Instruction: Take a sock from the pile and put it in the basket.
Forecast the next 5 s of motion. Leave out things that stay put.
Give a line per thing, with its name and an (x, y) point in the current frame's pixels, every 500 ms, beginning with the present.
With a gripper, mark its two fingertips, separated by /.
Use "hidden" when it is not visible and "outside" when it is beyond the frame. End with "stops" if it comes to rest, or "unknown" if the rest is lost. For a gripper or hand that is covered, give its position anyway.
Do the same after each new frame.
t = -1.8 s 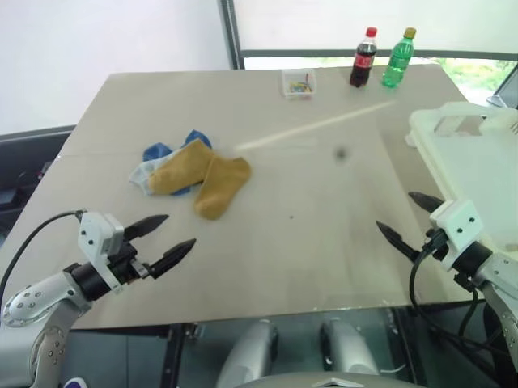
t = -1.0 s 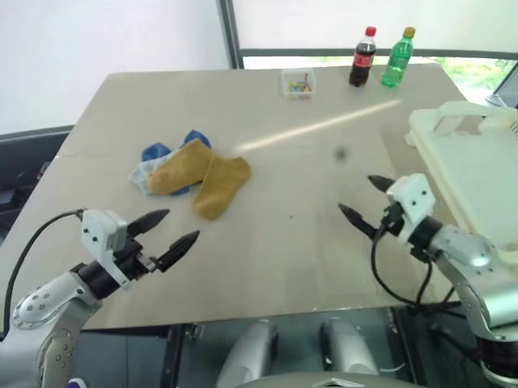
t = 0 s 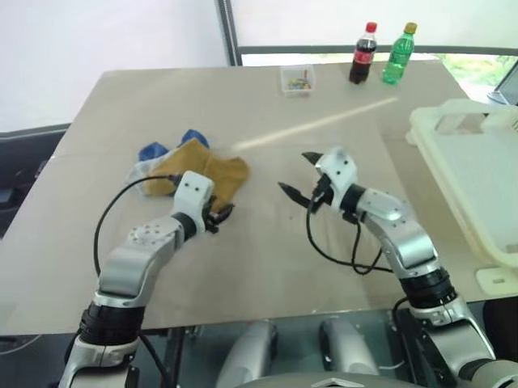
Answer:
mustard yellow sock: (221, 186) (238, 191) (285, 234) (303, 251) (305, 248) (292, 231) (280, 213) (276, 205) (304, 243) (316, 258) (319, 250)
left gripper: (206, 190)/(234, 205) (236, 204)/(240, 206) (270, 241)/(273, 246) (275, 232)/(279, 260) (266, 236)/(275, 249) (257, 223)/(264, 232) (247, 210)/(254, 215) (247, 212)/(253, 214) (269, 241)/(275, 246) (276, 243)/(284, 249) (277, 237)/(286, 247)
right gripper: (301, 154)/(278, 182) (321, 160)/(295, 188) (341, 192)/(319, 226) (334, 212)/(316, 245) (336, 238)/(326, 249) (340, 224)/(329, 239) (343, 209)/(331, 228) (344, 197)/(331, 219) (339, 212)/(327, 234) (338, 237)/(332, 249) (337, 241)/(335, 245)

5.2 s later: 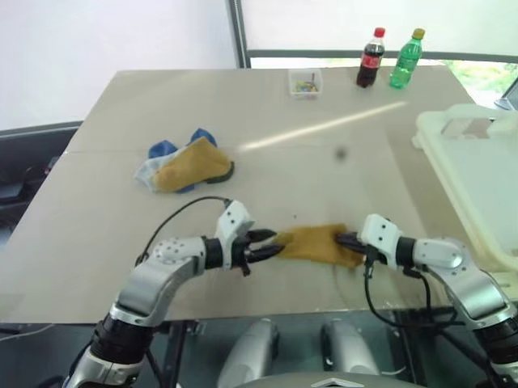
mustard yellow sock: (193, 166) (193, 166) (193, 166) (193, 166) (193, 166) (193, 166) (193, 166) (193, 166) (186, 173) (202, 207) (278, 212)
left gripper: (277, 233)/(286, 247) (234, 190)/(253, 205) (204, 176)/(226, 186) (172, 175)/(199, 181) (149, 180)/(176, 178) (154, 181)/(173, 178) (157, 180)/(171, 178) (161, 180)/(169, 178) (153, 186)/(159, 184) (173, 220)/(177, 222) (251, 214)/(255, 217)
right gripper: (336, 236)/(334, 240) (342, 191)/(327, 225) (344, 175)/(324, 210) (341, 170)/(320, 206) (337, 172)/(316, 208) (336, 172)/(315, 208) (335, 173)/(314, 208) (334, 174)/(314, 208) (333, 174)/(312, 209) (330, 176)/(311, 213) (332, 178)/(312, 213)

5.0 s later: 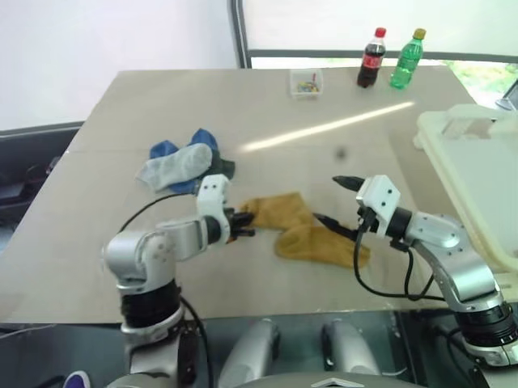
mustard yellow sock: (278, 212) (300, 193) (290, 196) (290, 196) (290, 196) (300, 208) (312, 223) (322, 234) (323, 238) (325, 242) (325, 242)
left gripper: (251, 214)/(255, 217) (273, 194)/(277, 196) (253, 197)/(271, 205) (241, 191)/(270, 197) (245, 191)/(271, 195) (260, 203)/(273, 206) (274, 220)/(282, 222) (284, 234)/(288, 235) (285, 234)/(296, 239) (285, 234)/(304, 243) (274, 232)/(294, 241)
right gripper: (332, 178)/(312, 213) (341, 182)/(322, 213) (343, 186)/(321, 201) (340, 183)/(318, 196) (333, 185)/(314, 196) (339, 205)/(327, 211) (351, 222)/(341, 227) (363, 235)/(355, 240) (365, 241)/(356, 245) (366, 247)/(357, 251) (368, 244)/(360, 248)

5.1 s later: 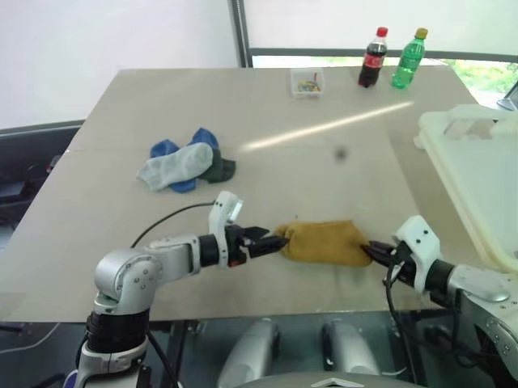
mustard yellow sock: (324, 245) (324, 245) (324, 245) (323, 245) (322, 245) (330, 245) (337, 245) (344, 246) stops
mustard yellow sock: (325, 242) (325, 242) (325, 242) (324, 242) (323, 242) (330, 241) (337, 241) (343, 241) stops
left gripper: (270, 231)/(290, 240) (268, 230)/(286, 238) (262, 230)/(282, 242) (278, 236)/(293, 247) (292, 241)/(303, 248) (322, 249)/(327, 253) (342, 242)/(347, 246) (353, 238)/(358, 244) (334, 231)/(343, 249) (311, 225)/(322, 252) (295, 218)/(306, 249)
right gripper: (368, 242)/(360, 246) (376, 222)/(362, 245) (345, 234)/(342, 238) (341, 235)/(339, 239) (337, 237)/(335, 241) (337, 239)/(335, 243) (340, 240)/(338, 244) (348, 237)/(342, 242) (361, 207)/(340, 222) (357, 210)/(333, 226) (346, 224)/(332, 233)

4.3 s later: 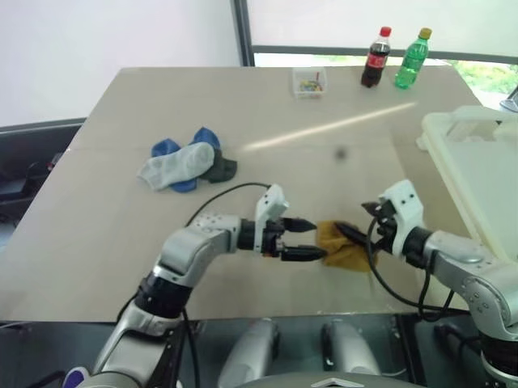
mustard yellow sock: (347, 247) (344, 247) (341, 247) (345, 227) (371, 184) (452, 119) (455, 139) (451, 139) stops
mustard yellow sock: (346, 244) (343, 244) (340, 244) (344, 225) (371, 182) (452, 117) (455, 136) (451, 136) stops
left gripper: (317, 227)/(329, 253) (301, 221)/(313, 250) (286, 214)/(297, 247) (279, 204)/(292, 236) (279, 191)/(294, 220) (281, 175)/(299, 202) (274, 170)/(293, 195) (270, 160)/(289, 183) (269, 158)/(289, 180) (257, 166)/(277, 189) (240, 178)/(261, 202)
right gripper: (361, 205)/(333, 223) (350, 219)/(332, 231) (339, 233)/(331, 238) (342, 218)/(337, 221) (374, 176)/(369, 178) (460, 113)/(454, 118) (462, 131)/(452, 134) (474, 125)/(450, 119) (471, 141)/(440, 133) (412, 168)/(374, 181) (392, 181)/(356, 201)

